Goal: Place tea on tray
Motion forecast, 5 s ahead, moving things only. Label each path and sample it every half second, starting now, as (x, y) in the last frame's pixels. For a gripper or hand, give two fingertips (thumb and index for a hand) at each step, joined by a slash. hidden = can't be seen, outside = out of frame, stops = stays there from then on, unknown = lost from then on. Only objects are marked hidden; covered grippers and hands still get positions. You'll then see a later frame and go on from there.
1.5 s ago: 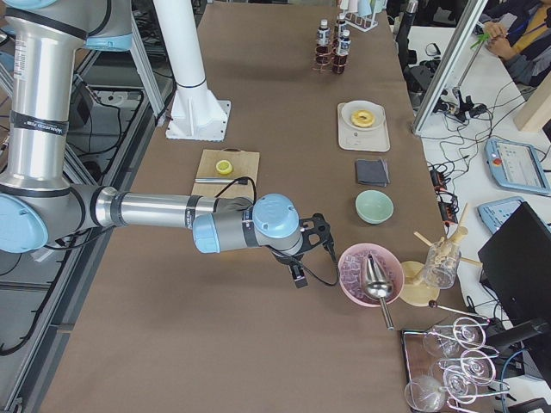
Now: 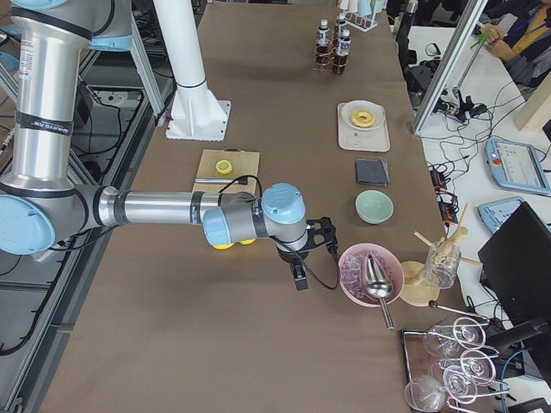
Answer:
tea bottle with white cap: (322, 43) (322, 43) (322, 43) (322, 43) (322, 43) (322, 43) (322, 43) (322, 43) (323, 42) (325, 30) (327, 16)
hand on the left: (493, 34)/(485, 36) (493, 34)/(484, 36) (493, 34)/(484, 36) (492, 34)/(484, 36) (492, 34)/(484, 35) (492, 33)/(483, 35) (491, 31)/(482, 33) (490, 28)/(481, 30) (488, 24)/(481, 27) outside outside
hand on the right: (494, 40)/(486, 44) (494, 40)/(485, 44) (494, 40)/(485, 44) (494, 40)/(485, 44) (494, 40)/(485, 44) (494, 39)/(485, 43) (497, 39)/(487, 44) (501, 40)/(492, 47) (505, 40)/(496, 49) outside outside
robot's left gripper: outside outside outside outside outside/(309, 0) (322, 6)/(318, 13) (327, 18)/(322, 26) (327, 22)/(323, 29) (326, 26)/(324, 29) (329, 15)/(328, 18) outside

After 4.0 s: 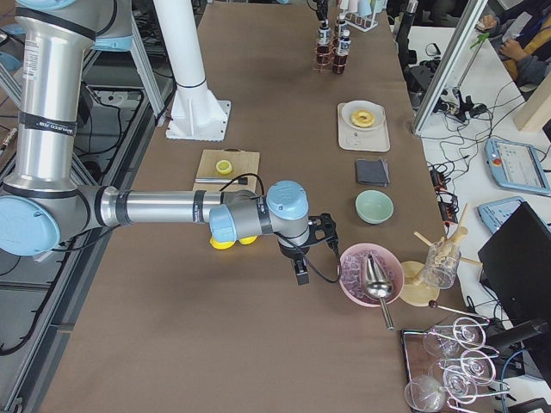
tea bottle with white cap: (323, 42) (325, 29) (327, 15) (319, 28) (309, 46) (299, 64) (294, 78) (290, 91) (285, 104) stops
hand on the left: (488, 24)/(480, 27) outside outside outside outside outside outside outside outside (483, 30)/(476, 35) (482, 32)/(475, 37)
robot's left gripper: (326, 26)/(324, 29) (329, 13)/(328, 16) outside outside outside/(315, 2) (306, 28)/(306, 31) (297, 64)/(296, 68) (290, 81)/(290, 86) (290, 84)/(289, 89) stops

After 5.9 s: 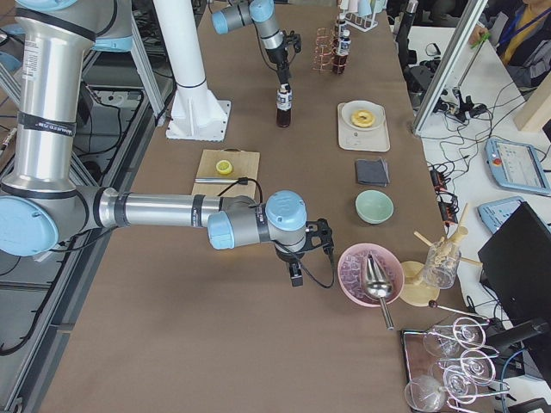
hand on the left: (481, 35)/(473, 42) (487, 34)/(478, 40) (492, 33)/(484, 38) (494, 33)/(485, 38) (495, 33)/(486, 39) (495, 34)/(487, 39) (508, 36)/(501, 41) (508, 36)/(502, 41) (505, 35)/(499, 40) stops
hand on the right: outside outside (499, 44)/(492, 49) (497, 45)/(489, 51) (493, 47)/(484, 52) (490, 48)/(480, 52) (490, 48)/(480, 52) (490, 48)/(480, 52) (491, 47)/(482, 52) (494, 45)/(485, 50) (496, 43)/(488, 48)
robot's left gripper: (291, 80)/(290, 89) (297, 61)/(295, 72) (304, 41)/(301, 51) (306, 29)/(302, 36) (306, 28)/(302, 34) (309, 22)/(305, 29) (312, 12)/(308, 20) stops
robot's right gripper: (290, 250)/(296, 279) (297, 230)/(304, 257) (300, 183)/(302, 209) (291, 148)/(291, 171) (286, 116)/(284, 136) (281, 88)/(279, 105) (284, 73)/(282, 87) (288, 74)/(287, 86) (287, 80)/(287, 89) stops

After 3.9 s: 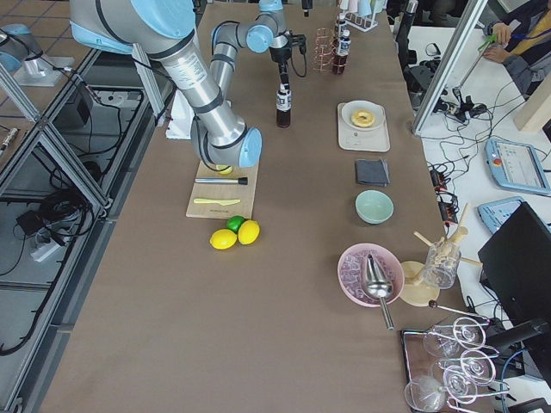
tea bottle with white cap: (284, 106) (288, 105) (292, 105) (300, 104) (318, 105) (340, 113) (361, 122) (371, 126) stops
hand on the right: (491, 47)/(481, 52) (493, 45)/(484, 51) (496, 44)/(488, 49) (498, 42)/(490, 47) stops
robot's left gripper: (310, 10)/(307, 18) (310, 11)/(307, 18) (310, 10)/(307, 17) (311, 4)/(308, 12) outside stops
robot's right gripper: (287, 79)/(288, 89) (284, 83)/(285, 91) (285, 84)/(286, 89) (296, 82)/(297, 86) (330, 80)/(331, 85) (367, 91)/(368, 95) (375, 101)/(377, 105) (375, 101)/(376, 106) (374, 102)/(376, 106) (373, 96)/(377, 107) (375, 84)/(379, 100)

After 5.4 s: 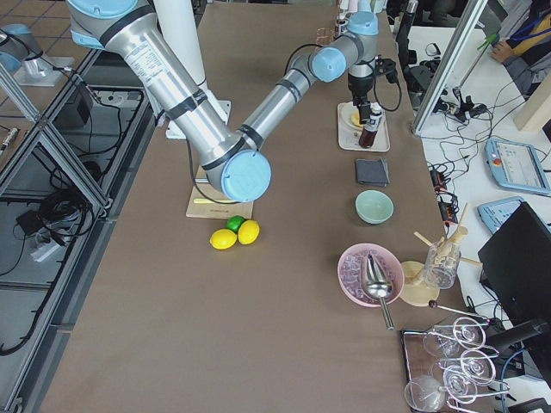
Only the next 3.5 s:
hand on the left: outside (511, 12)/(505, 18) (508, 22)/(502, 27) (504, 32)/(498, 36) stops
robot's right gripper: (361, 98)/(367, 115) (341, 159)/(352, 178) (328, 220)/(342, 246) (311, 248)/(325, 277) (307, 252)/(320, 282) stops

